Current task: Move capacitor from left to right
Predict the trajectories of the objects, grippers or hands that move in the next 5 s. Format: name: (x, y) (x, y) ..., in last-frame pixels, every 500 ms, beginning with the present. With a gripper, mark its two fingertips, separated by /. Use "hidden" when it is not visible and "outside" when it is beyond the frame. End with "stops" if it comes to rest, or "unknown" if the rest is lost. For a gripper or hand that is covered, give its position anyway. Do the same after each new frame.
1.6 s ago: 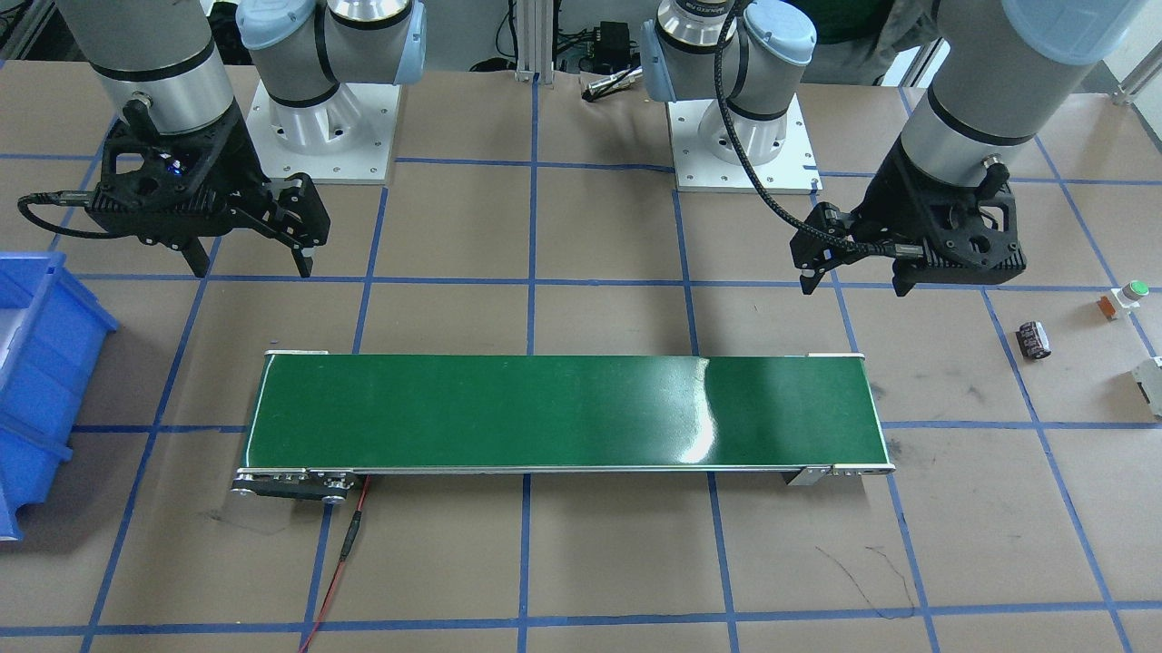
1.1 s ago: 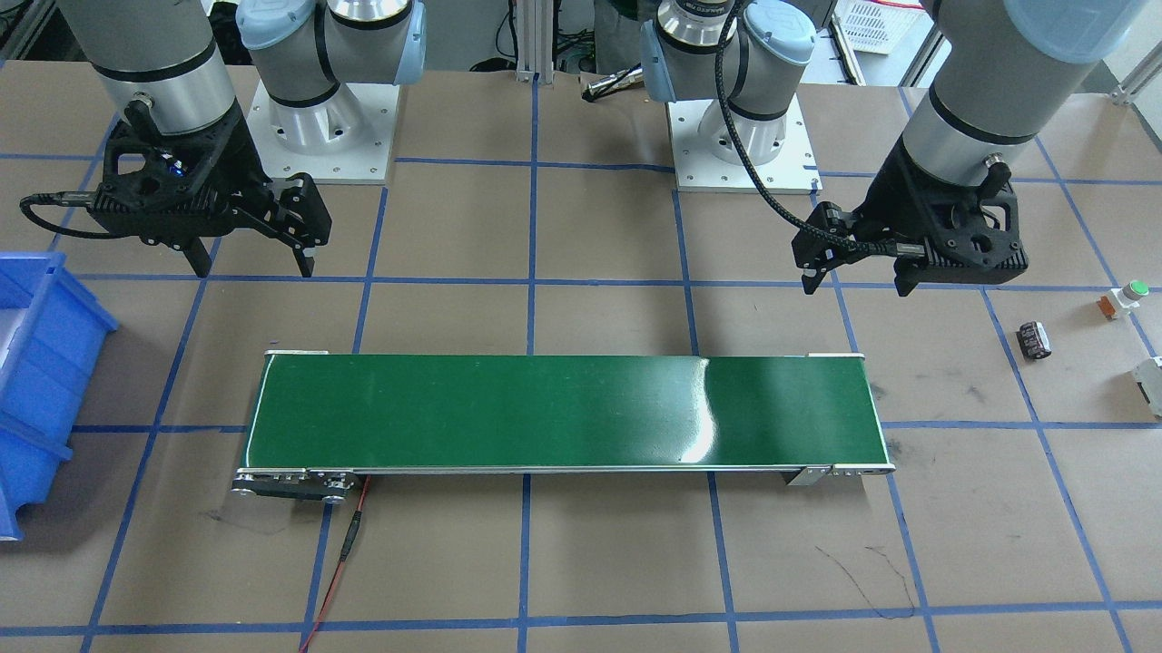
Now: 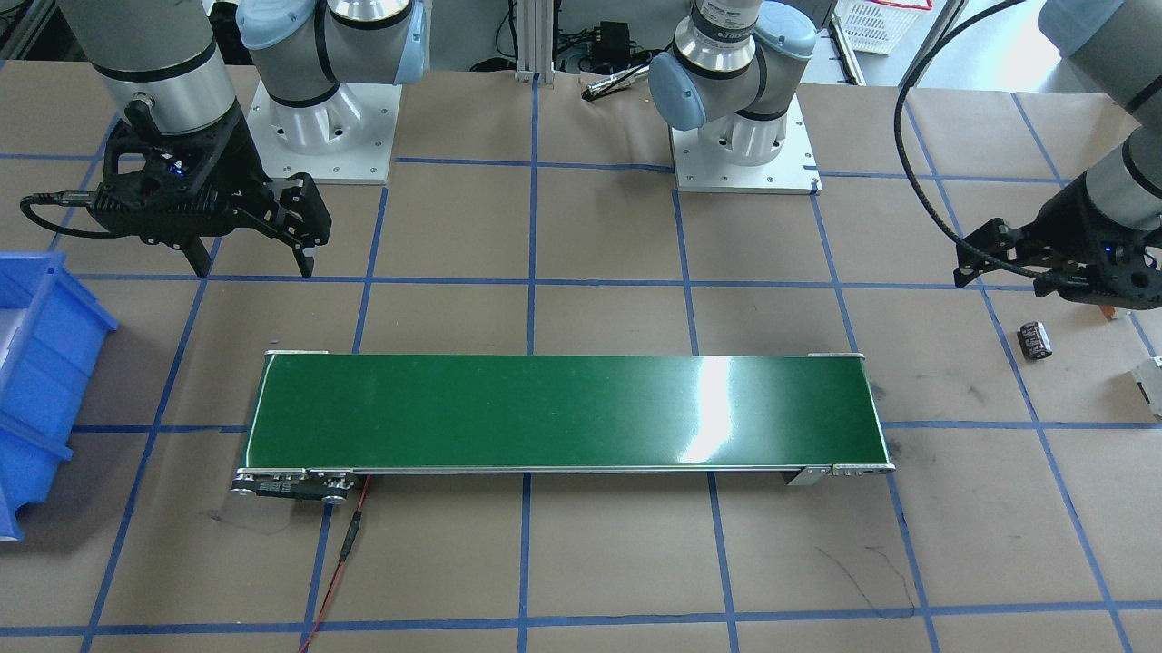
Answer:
black cylindrical capacitor: (1033, 339) (1033, 339) (1033, 339) (1033, 339) (1033, 339) (1033, 339) (1033, 339) (1033, 339) (1033, 339) (1039, 339) (1062, 334)
robot's left gripper: (1033, 290)/(959, 281) (1061, 300)/(996, 290) (1094, 322)/(1033, 312) (1100, 337)/(1041, 330) (1074, 332)/(1021, 326) (1060, 325)/(1012, 321) (1065, 333)/(1017, 330) (1058, 334)/(1013, 331) (1050, 334)/(1015, 332) (1041, 332)/(1023, 331) (1056, 323)/(1037, 323)

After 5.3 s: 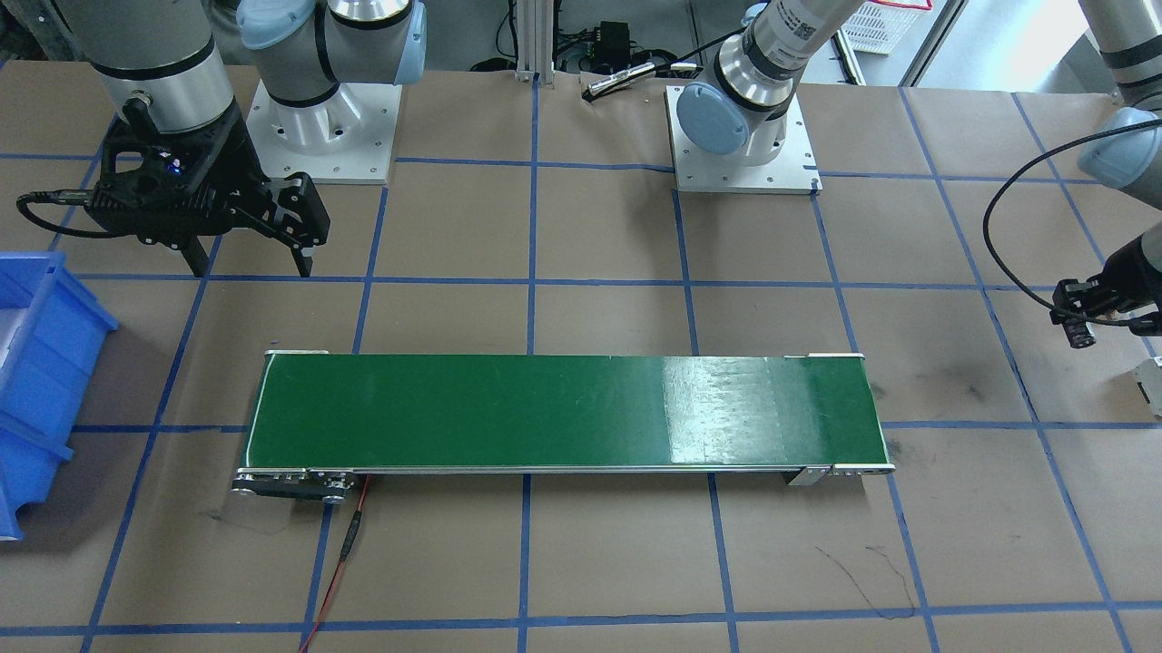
black cylindrical capacitor: (1077, 330) (1001, 335) (926, 340) (872, 356) (849, 375) (827, 394) (819, 402) (814, 407) (806, 411) (770, 408) (745, 409)
robot's left gripper: (1075, 319)/(1053, 319) (1024, 329)/(1000, 331) (928, 322)/(904, 324) (876, 339)/(852, 342) (849, 367)/(826, 369) (834, 382)/(811, 382) (831, 388)/(807, 387) (830, 388)/(807, 388) (857, 398)/(800, 398) (917, 392)/(842, 396) (944, 373)/(864, 378)

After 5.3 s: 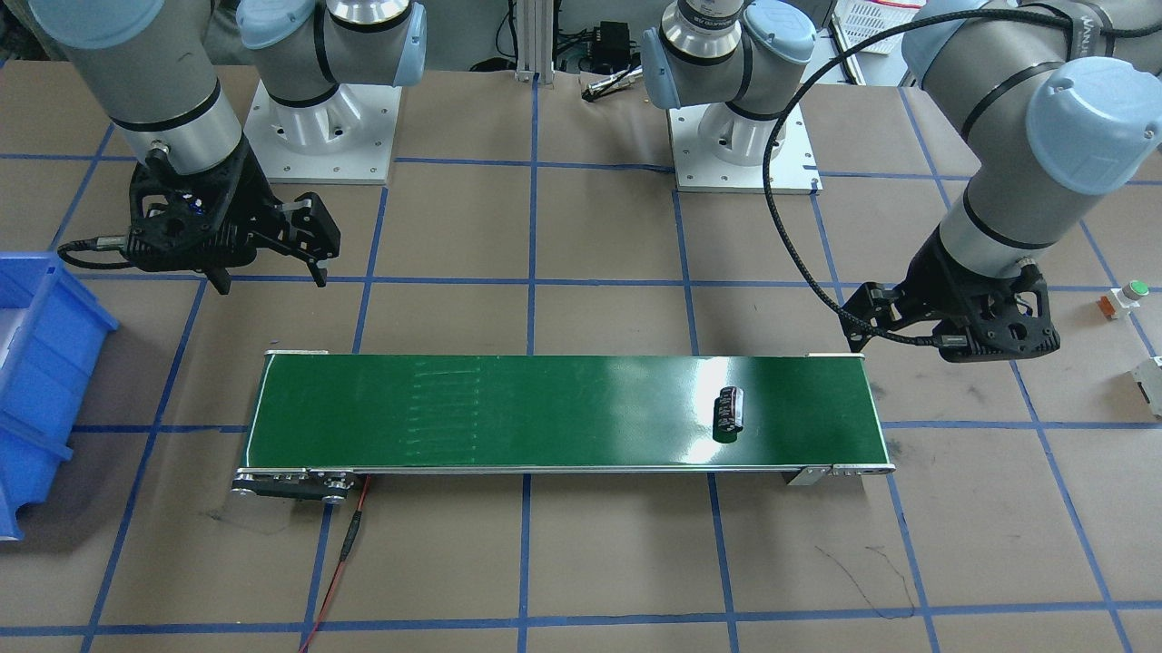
black cylindrical capacitor: (730, 410) (700, 410) (670, 410) (640, 410) (611, 410) (583, 410) (555, 410) (528, 410) (499, 410) (468, 410) (439, 410)
robot's left gripper: (933, 340)/(855, 346) (902, 303)/(824, 308) (842, 300)/(765, 297) (841, 295)/(764, 291) (844, 290)/(765, 286) (846, 289)/(767, 285) (849, 288)/(770, 285) (849, 288)/(770, 284) (850, 286)/(771, 281) (854, 282)/(774, 278) (861, 281)/(780, 278)
robot's right gripper: (321, 283)/(233, 289) (338, 291)/(257, 300) (373, 312)/(305, 322) (369, 335)/(305, 341) (356, 342)/(293, 338) (352, 351)/(293, 345) (353, 380)/(288, 378) (358, 385)/(292, 386) stops

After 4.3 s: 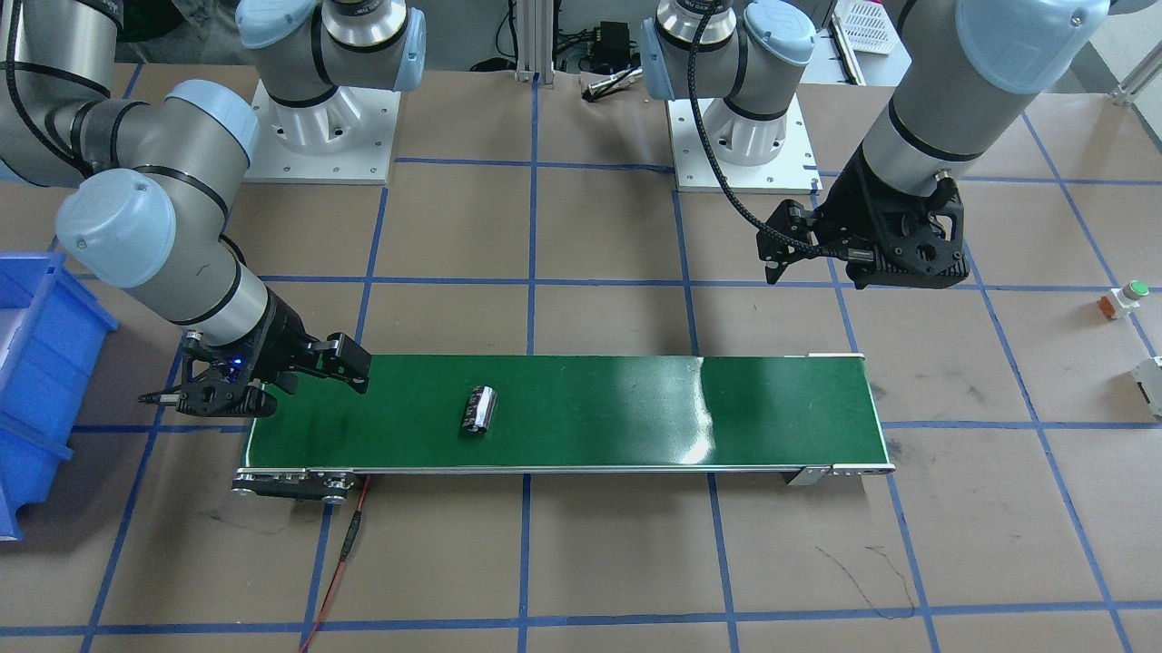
black cylindrical capacitor: (479, 410) (450, 410) (420, 410) (391, 410) (360, 411) (330, 412) (331, 413) (259, 387) (138, 343) (18, 299) hidden
robot's left gripper: (852, 283)/(772, 278) (860, 281)/(779, 278) (862, 281)/(781, 278) (862, 280)/(781, 278) (869, 277)/(787, 275) (872, 272)/(790, 270) (880, 268)/(797, 268) stops
robot's right gripper: (363, 385)/(298, 386) (364, 386)/(300, 386) (365, 386)/(301, 387) (366, 389)/(304, 388) (369, 393)/(310, 392) (370, 406)/(312, 405) (351, 409)/(327, 409) (305, 410)/(278, 409) (189, 371)/(156, 372) (37, 300)/(3, 301) outside

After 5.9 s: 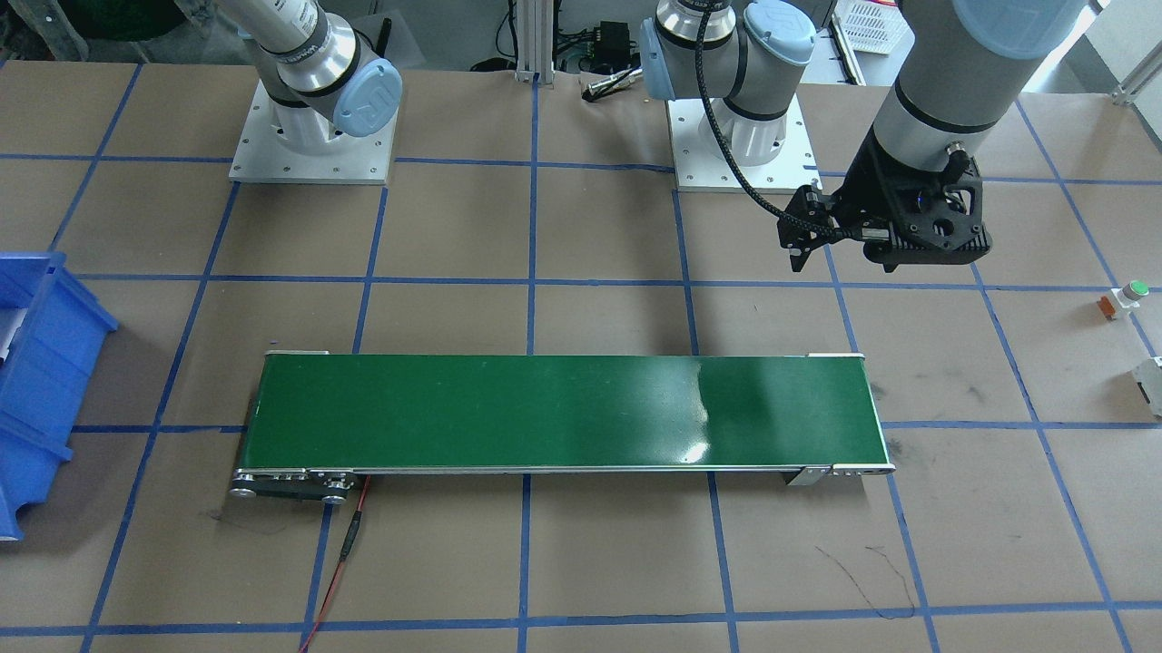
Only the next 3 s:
robot's right gripper: outside outside outside outside outside (17, 274)/outside (188, 279)/(91, 274)

